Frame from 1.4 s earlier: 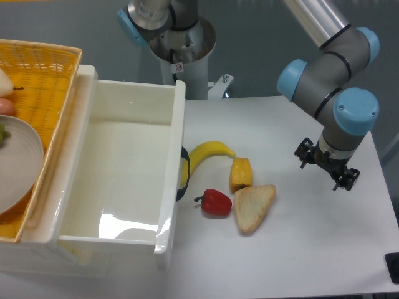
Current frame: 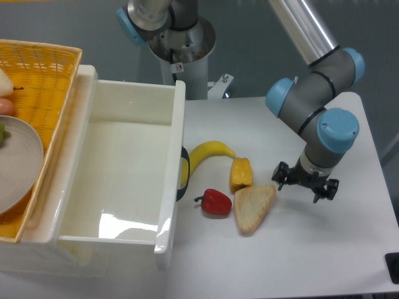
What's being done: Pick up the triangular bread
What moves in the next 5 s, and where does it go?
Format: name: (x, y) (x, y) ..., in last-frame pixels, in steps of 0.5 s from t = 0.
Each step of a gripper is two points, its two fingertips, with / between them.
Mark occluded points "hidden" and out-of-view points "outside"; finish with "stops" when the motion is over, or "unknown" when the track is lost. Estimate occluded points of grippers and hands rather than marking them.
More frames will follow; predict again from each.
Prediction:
triangular bread slice: (254, 207) (254, 207) (254, 207) (254, 207) (256, 207) (256, 208) (255, 208) (255, 208) (254, 209) (265, 204) (276, 199)
gripper: (310, 201)/(278, 190) (299, 208)/(269, 194) (291, 201)/(264, 186) (284, 199)/(265, 188) (272, 195)/(271, 194) (275, 195)/(269, 191) (290, 191)/(276, 180) (279, 193)/(263, 180) (276, 196)/(263, 185) (271, 192)/(271, 192) (290, 183)/(290, 183)

